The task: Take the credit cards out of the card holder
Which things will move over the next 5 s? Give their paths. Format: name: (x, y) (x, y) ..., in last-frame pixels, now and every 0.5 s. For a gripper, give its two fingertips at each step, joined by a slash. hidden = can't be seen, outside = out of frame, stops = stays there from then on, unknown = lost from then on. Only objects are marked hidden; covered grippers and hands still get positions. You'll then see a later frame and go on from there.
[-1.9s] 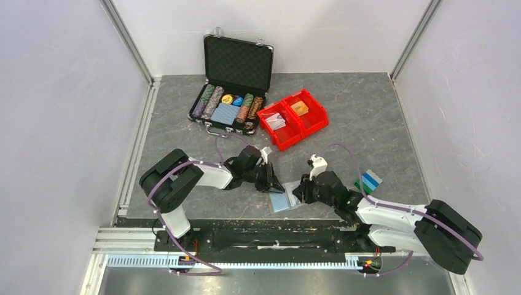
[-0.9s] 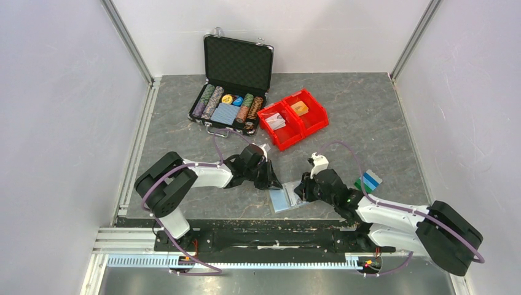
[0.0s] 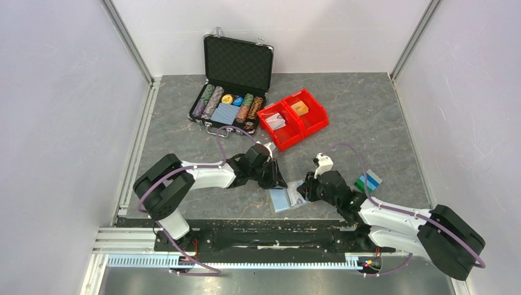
white credit card: (296, 194) (296, 194) (296, 194) (296, 194) (295, 194) (291, 196) (285, 193) (280, 187) (280, 178) (278, 184) (277, 193)
robot's left gripper: (284, 187)/(287, 186) (285, 186)/(289, 185) (287, 187)/(291, 185) (289, 188)/(291, 187) (290, 188)/(290, 188) (284, 189)/(284, 189) (279, 190)/(279, 190) (275, 180)/(275, 180) (274, 169)/(274, 169) (260, 168)/(267, 166) (268, 175)/(271, 176)
robot's right gripper: (298, 188)/(301, 188) (299, 189)/(302, 188) (299, 188)/(302, 188) (299, 188)/(302, 188) (298, 188)/(301, 188) (299, 188)/(302, 187) (293, 187)/(298, 185) (285, 183)/(293, 179) (282, 186)/(285, 183) (285, 193)/(285, 193) (286, 203)/(286, 203)

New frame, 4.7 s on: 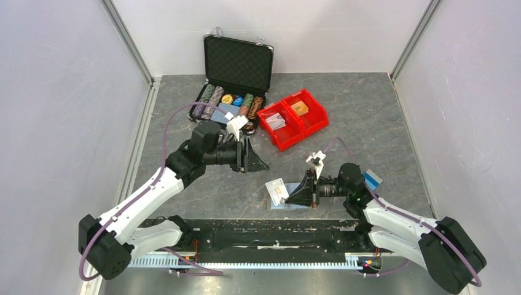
white credit card: (277, 192) (277, 194) (276, 193) (279, 181) (267, 126) (262, 104) (270, 114) (275, 119) hidden hidden hidden
robot's left gripper: (263, 166)/(269, 167) (270, 181)/(273, 182) (273, 184)/(274, 184) (273, 173)/(273, 173) (259, 123)/(259, 123) (256, 102)/(256, 102) (264, 111)/(264, 111) (270, 112)/(270, 112) stops
robot's right gripper: (285, 201)/(285, 201) (285, 203)/(285, 203) (285, 203)/(285, 203) (285, 195)/(288, 185) (290, 181)/(301, 171) (291, 175)/(304, 166) (292, 173)/(307, 164) (293, 171)/(309, 162) (297, 170)/(314, 161) stops

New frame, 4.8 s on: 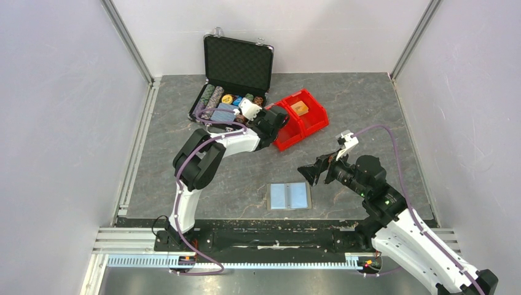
robot's left gripper: (268, 113)/(268, 113) (267, 113)/(268, 111) (266, 112)/(271, 106) (261, 119)/(272, 115) (253, 179)/(268, 177) (258, 192)/(270, 191) (264, 197)/(265, 197) (269, 192)/(269, 192) stops
robot's right gripper: (298, 167)/(316, 158) (299, 167)/(316, 158) (298, 168)/(315, 159) (296, 178)/(311, 173) (289, 188)/(303, 185) (284, 189)/(299, 187) (281, 190)/(297, 187) (276, 195)/(292, 191) stops

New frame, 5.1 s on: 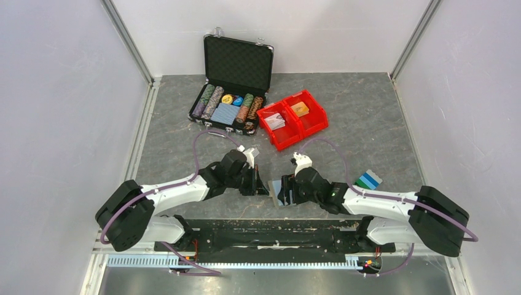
robot's right gripper: (279, 196)/(293, 192) (277, 196)/(292, 191) (281, 194)/(293, 190) (291, 191)/(305, 187) (284, 181)/(297, 176) (273, 193)/(285, 186) (276, 195)/(287, 190) (291, 192)/(302, 187) (300, 183)/(311, 180) (272, 188)/(281, 182) (271, 196)/(284, 189)

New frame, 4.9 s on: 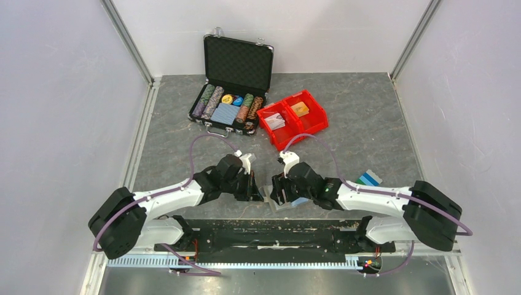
robot's left gripper: (263, 199)/(263, 199) (262, 199)/(262, 199) (261, 199)/(261, 199) (256, 199)/(259, 199) (272, 180)/(273, 180) (290, 182)/(290, 182) (296, 183)/(296, 183) (283, 179)/(283, 179) (273, 195)/(273, 195) (275, 195)/(275, 195) (270, 197)/(270, 197)
robot's right gripper: (271, 196)/(284, 189) (276, 196)/(287, 190) (290, 193)/(302, 187) (295, 191)/(307, 186) (296, 191)/(308, 187) (297, 189)/(309, 185) (288, 186)/(294, 183) (286, 189)/(290, 187) (283, 193)/(287, 191) stops

